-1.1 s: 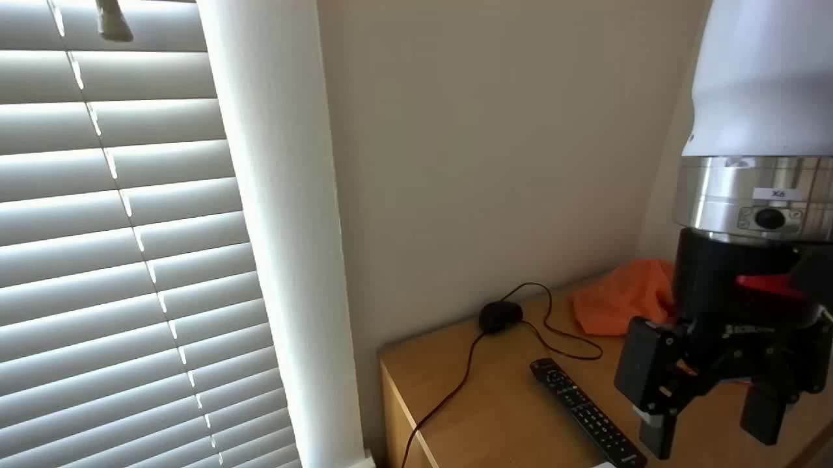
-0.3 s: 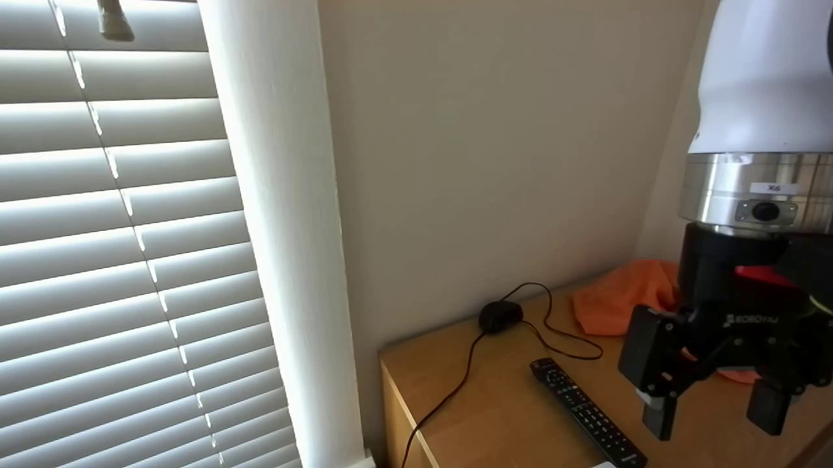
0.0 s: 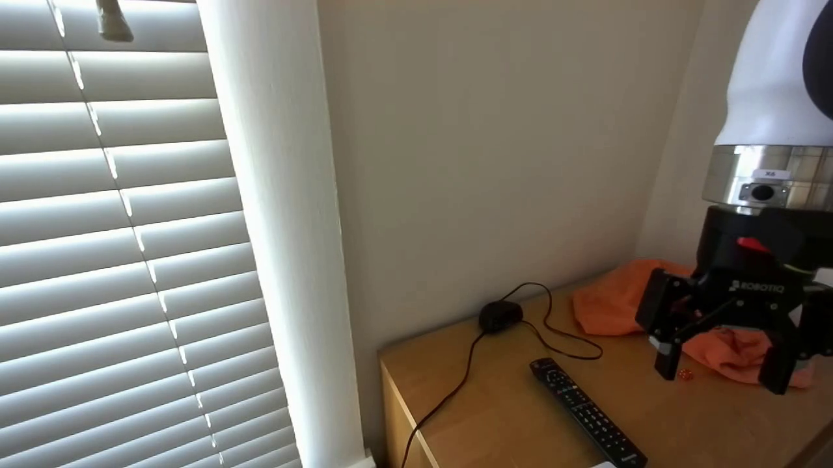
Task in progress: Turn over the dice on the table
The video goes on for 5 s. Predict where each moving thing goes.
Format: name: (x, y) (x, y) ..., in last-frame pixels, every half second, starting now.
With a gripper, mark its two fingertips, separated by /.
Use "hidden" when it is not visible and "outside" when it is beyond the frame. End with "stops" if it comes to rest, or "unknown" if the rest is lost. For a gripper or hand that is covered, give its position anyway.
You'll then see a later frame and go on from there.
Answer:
gripper: (766, 386)/(668, 376) (793, 354)/(702, 328) (819, 383)/(731, 347) (811, 384)/(726, 347) (801, 390)/(725, 353) (774, 392)/(716, 356) (756, 390)/(704, 356) (750, 396)/(698, 362) (740, 397)/(690, 363) (726, 390)/(680, 357) (718, 389)/(676, 358)

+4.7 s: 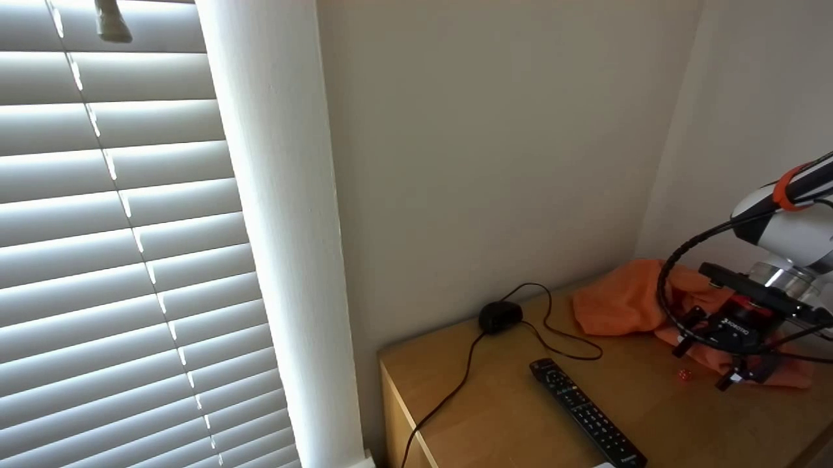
small red die: (685, 374) (685, 374) (677, 370) (669, 365) (660, 361) (654, 359) (665, 366) (671, 368) hidden hidden (674, 372)
gripper: (720, 389)/(678, 358) (715, 390)/(676, 361) (694, 381)/(683, 372) (687, 379)/(677, 372) (669, 362)/(659, 356) (657, 362)/(649, 356) (676, 367)/(666, 361) (678, 367)/(668, 362) (678, 366)/(668, 360) (691, 376)/(660, 360) (716, 377)/(664, 353)

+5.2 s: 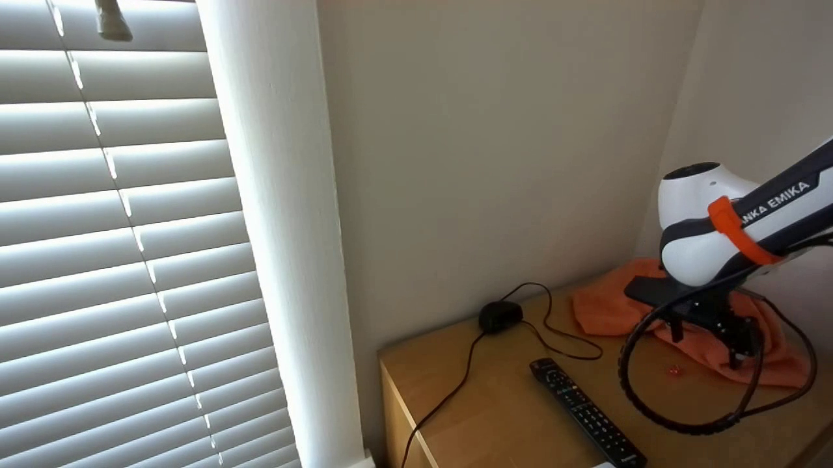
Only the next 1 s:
gripper: (733, 364)/(679, 341) (748, 347)/(691, 323) (740, 347)/(685, 320)

